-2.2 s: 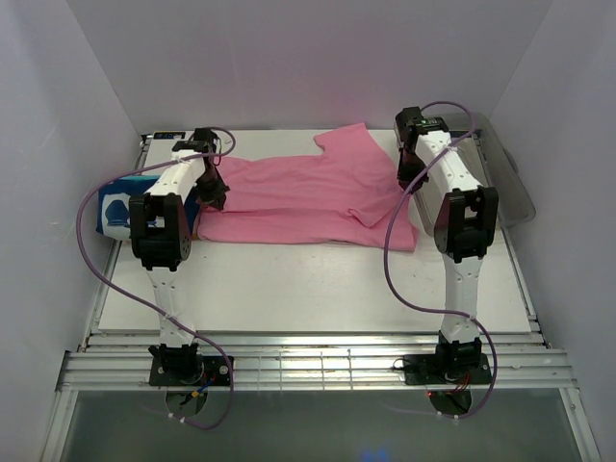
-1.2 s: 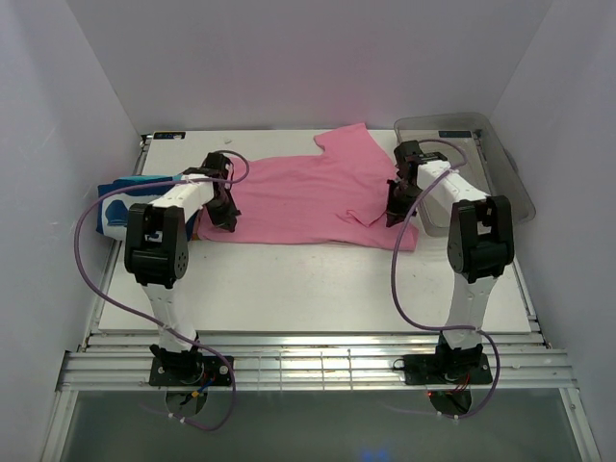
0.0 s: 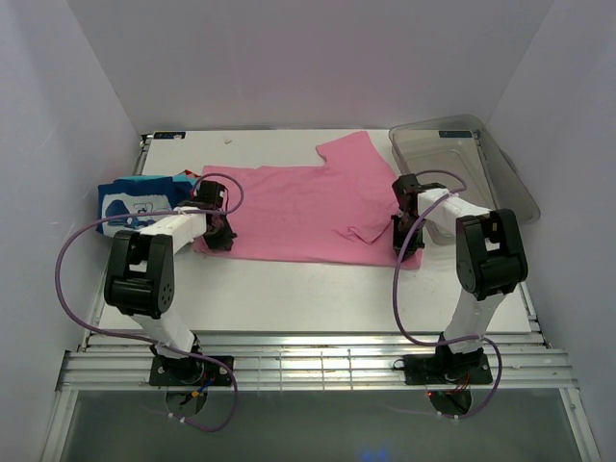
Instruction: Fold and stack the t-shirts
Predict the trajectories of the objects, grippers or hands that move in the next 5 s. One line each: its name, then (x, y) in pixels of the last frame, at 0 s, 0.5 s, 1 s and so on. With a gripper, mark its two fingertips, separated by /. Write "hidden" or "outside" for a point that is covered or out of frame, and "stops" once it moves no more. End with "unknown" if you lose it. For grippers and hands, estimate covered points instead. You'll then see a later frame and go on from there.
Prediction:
pink t-shirt: (315, 209) (313, 220) (313, 220) (313, 220) (313, 220) (312, 220) (311, 218) (311, 218) (313, 220) (316, 226) (317, 227)
robot's left gripper: (228, 251)/(228, 251) (231, 265)/(231, 265) (248, 246)/(248, 246) (245, 249)/(257, 244) (241, 252)/(256, 247) (238, 262)/(253, 257) (236, 266)/(251, 261) (224, 252)/(229, 250) (215, 259)/(217, 258) (216, 260)/(216, 260) (214, 261)/(222, 258)
robot's right gripper: (402, 261)/(402, 261) (402, 252)/(407, 252) (376, 242)/(387, 243) (365, 244)/(378, 245) (362, 241)/(362, 241) (353, 213)/(353, 213) (352, 213)/(361, 212) (374, 226)/(374, 226) (388, 263)/(388, 263) (395, 272)/(395, 272) (399, 269)/(399, 269)

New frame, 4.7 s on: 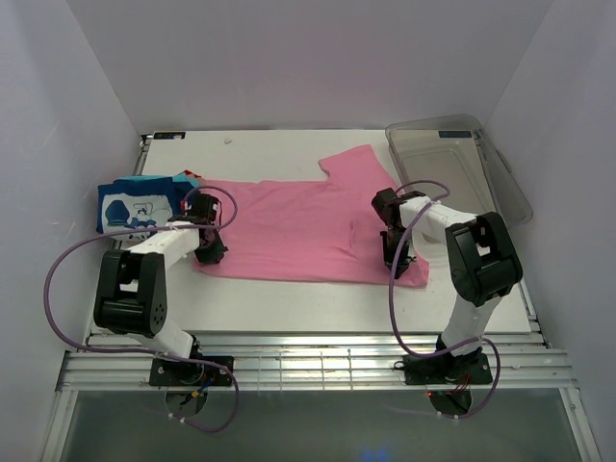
clear plastic bin: (457, 176) (457, 176) (457, 176) (457, 176) (457, 176) (459, 175) (466, 174) stops
robot's left gripper: (217, 261)/(217, 261) (203, 205)/(228, 194) (212, 190)/(232, 184) (209, 177)/(228, 171) (203, 187)/(223, 180) (208, 191)/(227, 183) (210, 190)/(229, 181) (210, 190)/(229, 181) (209, 190)/(228, 182) (214, 188)/(218, 187) (216, 188)/(216, 188)
robot's right gripper: (398, 276)/(398, 276) (385, 214)/(389, 214) (374, 189)/(381, 189) (367, 169)/(377, 170) (359, 182)/(370, 184) (367, 180)/(379, 181) (382, 177)/(394, 179) (381, 170)/(395, 172) (371, 170)/(387, 173) (379, 173)/(379, 173) (383, 181)/(383, 181)

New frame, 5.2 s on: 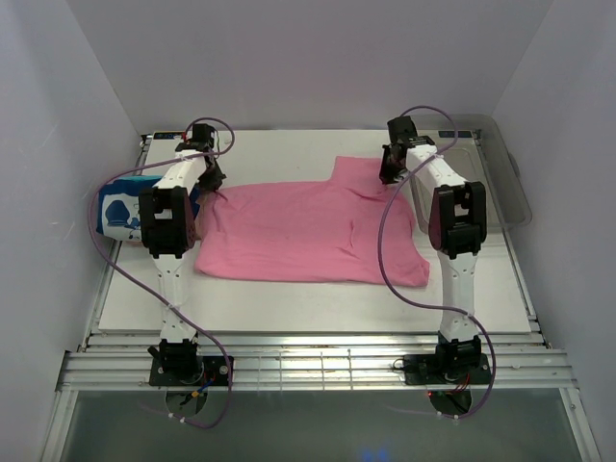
pink t-shirt: (316, 229) (315, 235) (315, 242) (315, 248) (316, 248) (317, 247) (317, 247) (317, 247) (317, 250) (319, 260) (323, 274)
robot's left gripper: (216, 190)/(216, 190) (215, 204)/(215, 204) (210, 209)/(210, 209) (205, 231)/(211, 228) (197, 218)/(209, 213) (215, 226)/(221, 224) (219, 233)/(224, 231) (219, 235)/(224, 233) (218, 234)/(223, 233) (217, 234)/(221, 233) (220, 241)/(222, 240)
robot's right gripper: (385, 182)/(385, 182) (389, 197)/(389, 197) (395, 209)/(395, 209) (398, 231)/(399, 232) (385, 213)/(398, 215) (353, 200)/(364, 201) (342, 204)/(352, 205) (340, 208)/(350, 209) (349, 209)/(349, 209) (351, 235)/(351, 235) (357, 249)/(357, 249)

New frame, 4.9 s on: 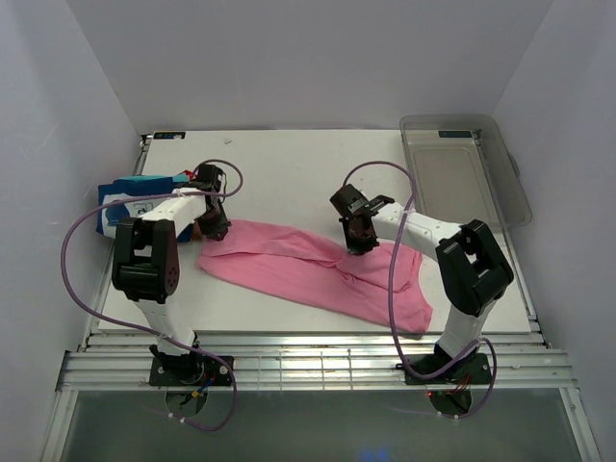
robot's right gripper: (358, 252)/(358, 252) (355, 231)/(355, 231) (357, 241)/(357, 241) (349, 276)/(349, 276) (343, 293)/(359, 291) (368, 249)/(382, 249) (371, 254)/(385, 253) (372, 252)/(372, 252) (376, 252)/(376, 252) (391, 290)/(391, 290) (392, 311)/(392, 311)

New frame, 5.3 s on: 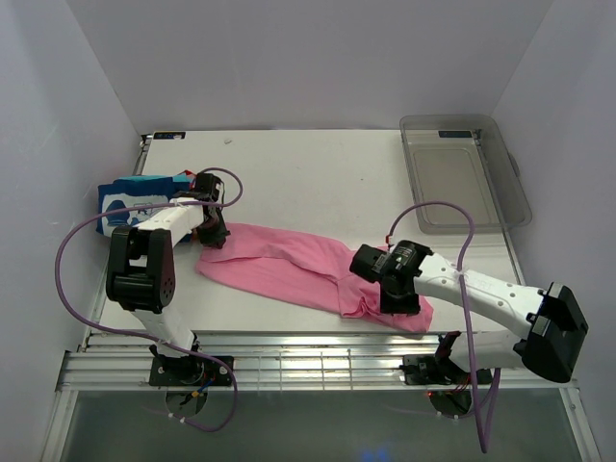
pink t-shirt: (321, 275) (321, 275) (322, 275) (325, 271) (323, 259) (320, 255) (319, 255) (316, 256) (312, 257) (309, 258) (311, 252)
robot's left gripper: (220, 246)/(220, 246) (228, 238)/(228, 238) (233, 248)/(233, 248) (229, 249)/(229, 249) (217, 251)/(217, 251) (211, 249)/(211, 249) (220, 254)/(220, 254) (228, 266)/(228, 266) (245, 288)/(245, 288) (268, 318)/(268, 318) (279, 299)/(279, 299)
robot's right gripper: (394, 312)/(406, 312) (385, 281)/(385, 281) (394, 273)/(394, 273) (402, 265)/(402, 265) (400, 240)/(400, 240) (402, 234)/(402, 234) (389, 238)/(389, 238) (375, 246)/(375, 246) (357, 218)/(357, 218) (360, 201)/(360, 201) (372, 184)/(372, 184)

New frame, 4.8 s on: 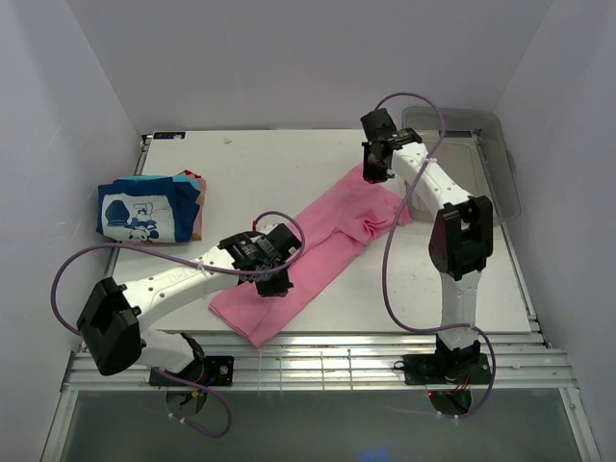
pink t-shirt: (312, 252) (309, 251) (306, 250) (311, 234) (312, 230) (312, 230) (312, 230) (318, 224) (330, 213) (332, 217) (328, 223)
robot's left gripper: (284, 294)/(284, 294) (273, 308)/(273, 308) (281, 314)/(281, 314) (313, 307)/(313, 307) (317, 268)/(317, 268) (289, 301)/(289, 301) (284, 316)/(284, 316) (277, 334)/(277, 334) (312, 287)/(312, 287) (329, 279)/(329, 279) (317, 293)/(317, 293)
robot's right gripper: (372, 182)/(372, 182) (369, 218)/(369, 218) (362, 208)/(362, 208) (348, 181)/(349, 181) (355, 149)/(356, 150) (322, 195)/(322, 195) (332, 217)/(332, 217) (333, 207)/(333, 207) (352, 197)/(352, 197) (355, 201)/(355, 201) (357, 199)/(357, 199)

